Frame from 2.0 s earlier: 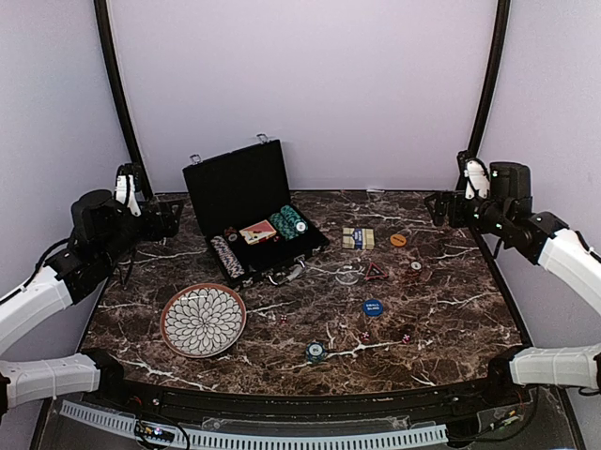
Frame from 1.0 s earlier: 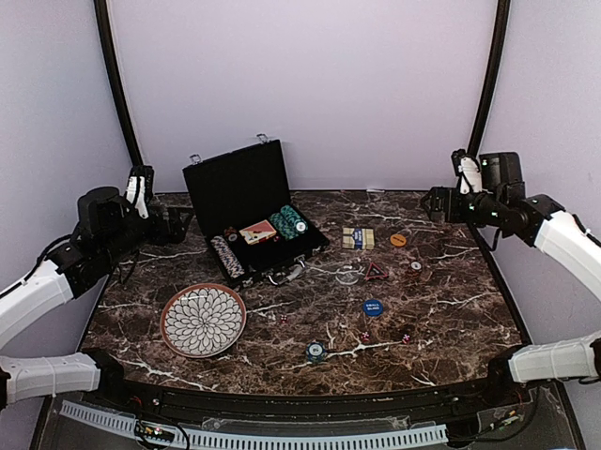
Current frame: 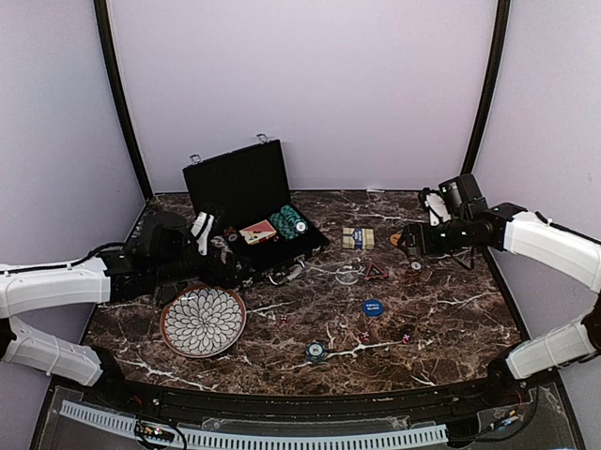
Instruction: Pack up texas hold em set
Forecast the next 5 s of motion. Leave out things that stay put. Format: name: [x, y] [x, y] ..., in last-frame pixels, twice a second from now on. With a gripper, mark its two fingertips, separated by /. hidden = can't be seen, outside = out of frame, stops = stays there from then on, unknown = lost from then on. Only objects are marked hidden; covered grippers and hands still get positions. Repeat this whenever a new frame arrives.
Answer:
green poker chip stack: [316, 351] [316, 351] [316, 351] [316, 351] [316, 351] [316, 351] [316, 349] [319, 338] [323, 303] stops
robot's left gripper: [221, 251]/[251, 264] [296, 296]/[311, 331] [315, 331]/[318, 366] [314, 341]/[315, 370] [313, 343]/[314, 366] [315, 344]/[315, 365] [316, 346]/[317, 362] [318, 335]/[320, 351] [321, 302]/[326, 317] stops
robot's right gripper: [398, 244]/[431, 242] [392, 261]/[424, 256] [391, 267]/[424, 261] [389, 269]/[421, 264] [387, 273]/[419, 268] [386, 275]/[417, 270] [384, 276]/[416, 271] [375, 277]/[402, 276] [355, 288]/[372, 299] [333, 291]/[345, 305] [324, 299]/[332, 312]

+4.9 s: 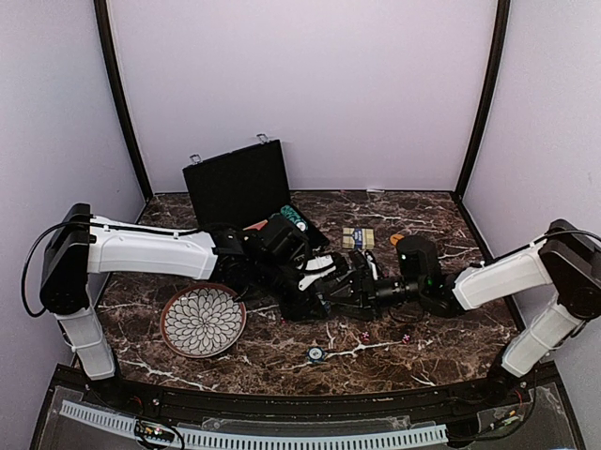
green poker chip stack: [322, 302] [322, 302] [322, 302] [323, 301] [326, 294] [328, 291] [329, 288] [330, 286] [326, 274] [320, 251] [314, 228]
robot's left gripper: [320, 300]/[325, 315] [320, 301]/[326, 315] [322, 301]/[327, 316] [322, 297]/[329, 317] [308, 273]/[317, 297] [311, 282]/[312, 289] [321, 284]/[319, 286] [325, 290]/[323, 290] [326, 289]/[324, 289] [323, 284]/[323, 285] [305, 236]/[308, 237]
robot's right gripper: [324, 298]/[332, 311] [324, 303]/[330, 314] [323, 303]/[327, 311] [324, 306]/[327, 312] [330, 297]/[333, 300] [335, 293]/[336, 293] [335, 292]/[336, 292] [335, 289]/[335, 289] [334, 290]/[335, 290] [332, 286]/[335, 285] [340, 274]/[350, 275]

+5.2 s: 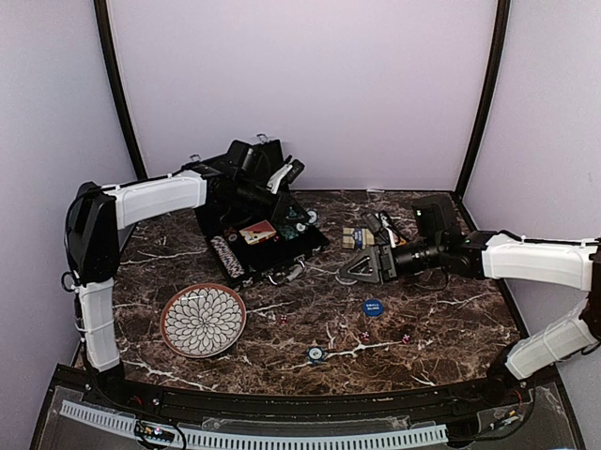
green poker chip stack: [311, 217] [310, 217] [309, 232] [311, 227] [308, 235] [302, 239] [298, 241] [296, 240] stops
robot's left gripper: [302, 217]/[308, 219] [303, 215]/[308, 219] [302, 231]/[307, 235] [305, 224]/[310, 228] [302, 232]/[306, 237] [294, 239]/[299, 244] [287, 234]/[293, 239] stops
robot's right gripper: [341, 273]/[352, 275] [343, 276]/[354, 277] [343, 277]/[355, 278] [344, 283]/[356, 285] [344, 284]/[355, 285] [343, 285]/[355, 287] [343, 286]/[355, 288] stops

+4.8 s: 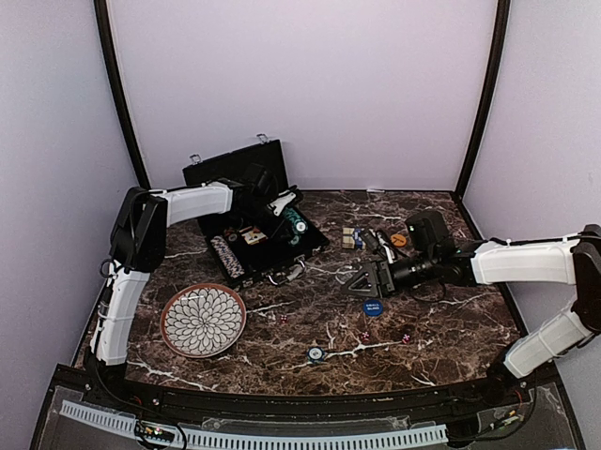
robot's left gripper: [284, 232]/[291, 237] [284, 232]/[292, 237] [283, 229]/[291, 234] [280, 220]/[288, 226] [278, 256]/[294, 273] [256, 274]/[279, 289] [230, 246]/[255, 250] [231, 252]/[255, 256] [233, 254]/[256, 257] [233, 254]/[257, 258] [240, 260]/[263, 263]
robot's right gripper: [343, 290]/[355, 292] [342, 290]/[354, 292] [342, 292]/[354, 294] [342, 291]/[355, 293] [347, 293]/[363, 294] [332, 340]/[354, 323] [311, 365]/[328, 338] [314, 367]/[325, 347] [311, 363]/[320, 347] [313, 362]/[321, 348] [315, 335]/[323, 321]

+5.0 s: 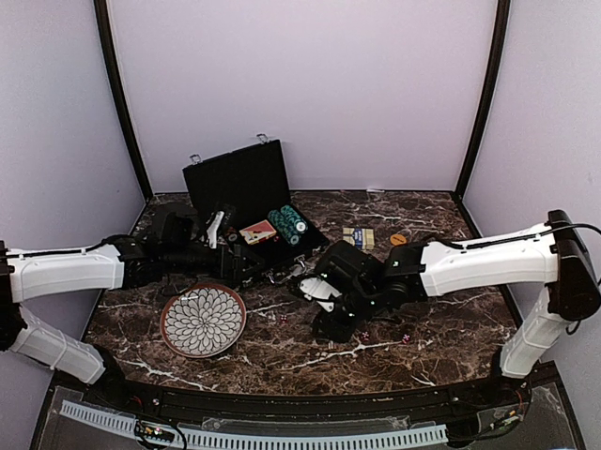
green poker chip stack: hidden hidden hidden hidden hidden hidden [312, 294] [304, 225] [300, 220] [297, 232] [295, 239]
single green poker chip: hidden hidden hidden hidden [299, 330] [285, 335] stops
robot's left gripper: [241, 261]/[264, 263] [275, 284]/[290, 279] [301, 293]/[312, 284] [315, 304]/[322, 297] [319, 303]/[321, 301] [319, 303]/[320, 302] [315, 297]/[315, 297] [299, 230]/[300, 229] [300, 217]/[301, 218] [297, 236]/[298, 236] [295, 235]/[297, 236]
robot's right gripper: [315, 333]/[324, 320] [316, 316]/[326, 303] [315, 310]/[326, 297] [315, 309]/[326, 297] [316, 309]/[326, 297] [316, 311]/[327, 299] [315, 324]/[341, 297] [326, 304]/[354, 283] [330, 308]/[356, 287] [330, 312]/[356, 292] [332, 315]/[357, 295]

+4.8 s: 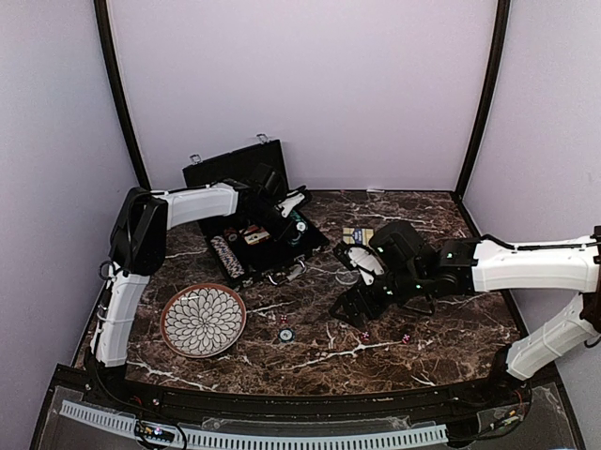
robot's left gripper: [296, 235]/[297, 236] [294, 234]/[297, 236] [294, 229]/[298, 233] [263, 200]/[285, 213] [240, 196]/[267, 208] [236, 195]/[264, 206] [236, 194]/[264, 205] [233, 203]/[260, 214] [230, 215]/[257, 224] [230, 232]/[257, 240] [228, 227]/[255, 234]
robot's right gripper: [331, 313]/[357, 293] [332, 315]/[357, 295] [331, 316]/[356, 296] [312, 326]/[338, 304] [278, 340]/[304, 315] [278, 344]/[294, 326] [281, 343]/[293, 329] [283, 339]/[294, 327] [296, 339]/[305, 328] [299, 345]/[314, 326] [288, 348]/[301, 326]

